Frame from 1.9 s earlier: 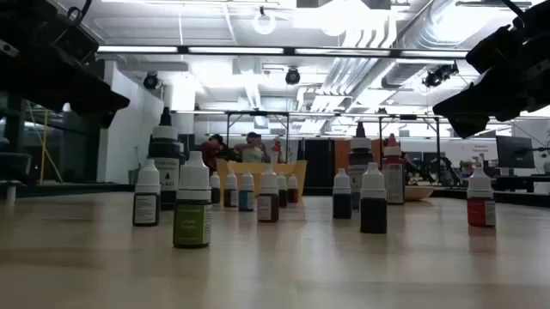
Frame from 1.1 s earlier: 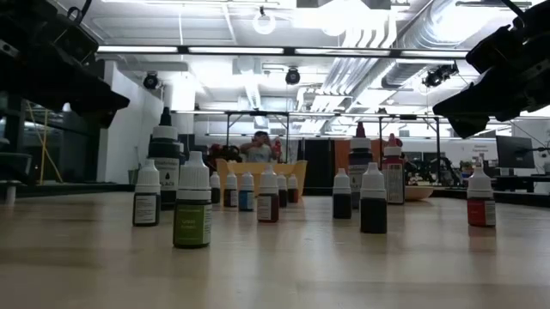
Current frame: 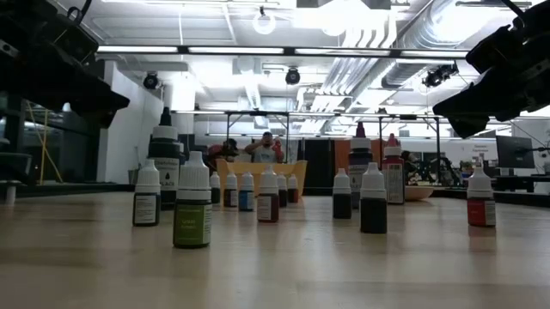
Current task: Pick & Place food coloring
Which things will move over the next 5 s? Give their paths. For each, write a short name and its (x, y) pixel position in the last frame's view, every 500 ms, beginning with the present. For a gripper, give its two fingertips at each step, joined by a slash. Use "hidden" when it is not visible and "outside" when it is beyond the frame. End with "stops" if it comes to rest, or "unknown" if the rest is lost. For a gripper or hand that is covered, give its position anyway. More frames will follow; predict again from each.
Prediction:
robot's right gripper: (433, 115)/(433, 115) (433, 115)/(433, 115) (433, 115)/(433, 115) (432, 114)/(432, 114) (431, 110)/(431, 110) (414, 71)/(412, 73) (398, 44)/(396, 48) (451, 54)/(448, 60) (519, 67)/(509, 74) (499, 120)/(488, 124) (480, 143)/(473, 146)

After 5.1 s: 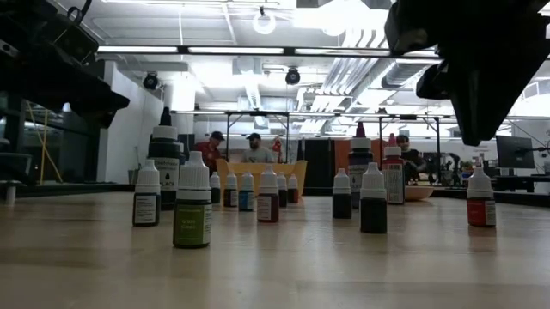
small red-label dropper bottle: (480, 198) (480, 198) (480, 198) (480, 198) (480, 198) (480, 198) (480, 198) (480, 198) (487, 199) (491, 199) (486, 193)
robot's right gripper: (481, 143)/(471, 147) (478, 149)/(461, 153) (471, 156)/(478, 162) (454, 187)/(484, 191) (458, 189)/(490, 191) (464, 188)/(493, 191) (465, 198)/(490, 200) (470, 199)/(489, 200) (477, 188)/(486, 189) (484, 188)/(491, 189) (481, 187)/(486, 188)

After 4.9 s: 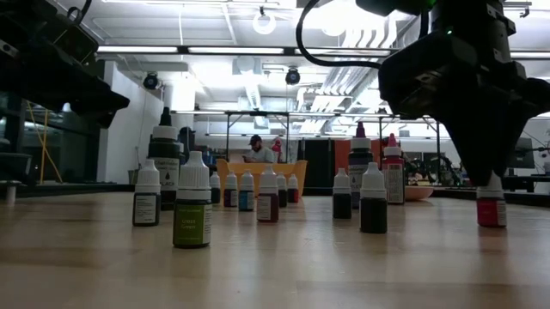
small red-label dropper bottle: (491, 199) (452, 154) (348, 51) (277, 47) (275, 89) (287, 121) (290, 142) (291, 161) hidden hidden hidden
robot's right gripper: (484, 188)/(490, 189) (450, 136)/(455, 138) (343, 23)/(346, 26) (273, 38)/(275, 41) (276, 101)/(278, 102) (287, 117)/(289, 117) (289, 136)/(291, 136) (293, 157)/(294, 157) (294, 166)/(296, 166) (297, 171)/(300, 171) (297, 172)/(302, 172)

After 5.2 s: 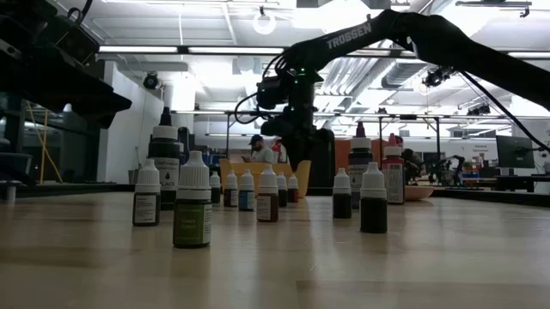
small dark red dropper bottle: (293, 189) (293, 189) (293, 189) (293, 189) (293, 189) (293, 189) (293, 189) (293, 189) (293, 189) (284, 162) (269, 110)
robot's right gripper: (296, 171)/(302, 172) (297, 161)/(303, 161) (291, 92)/(294, 94) (312, 98)/(309, 103) (307, 153)/(302, 157) (297, 177)/(293, 178) (293, 183)/(291, 183) (293, 183)/(292, 183) (292, 182)/(292, 183) (286, 164)/(286, 164) (265, 96)/(266, 97)

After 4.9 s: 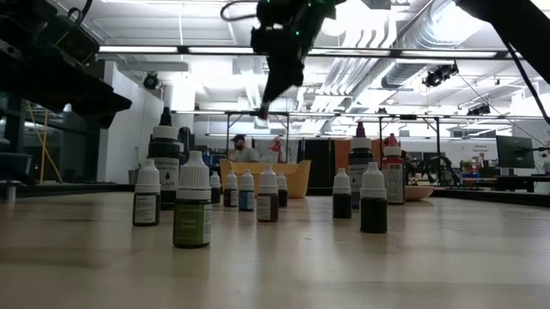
small dark red dropper bottle: (265, 107) (288, 122) (294, 153) hidden hidden hidden hidden hidden hidden hidden hidden
robot's right gripper: (265, 101)/(266, 102) (287, 118)/(289, 118) (293, 149)/(295, 149) (293, 164)/(295, 165) (293, 177)/(296, 178) (294, 177)/(298, 178) (292, 164)/(298, 164) (260, 107)/(262, 111) (248, 126)/(247, 130) (228, 161)/(227, 163) (219, 170)/(218, 172)

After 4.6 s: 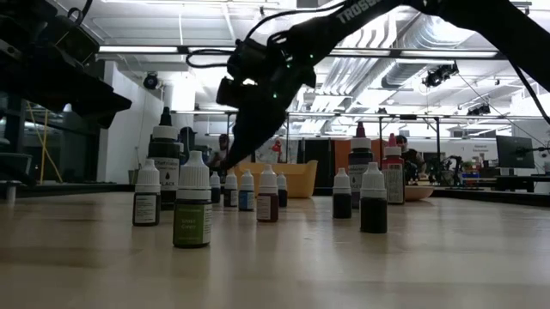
small black dropper bottle: (215, 189) (215, 189) (215, 189) (215, 189) (215, 189) (215, 189) (218, 139) (222, 76) (237, 66) (258, 89) (272, 103)
robot's right gripper: (225, 165)/(224, 167) (218, 171)/(218, 174) (212, 179)/(212, 180) (213, 180)/(213, 181) (213, 180)/(213, 180) (214, 180)/(214, 181) (211, 165)/(211, 166) (219, 74)/(220, 76) (236, 24)/(236, 26) (258, 59)/(260, 60) (274, 128)/(276, 128)

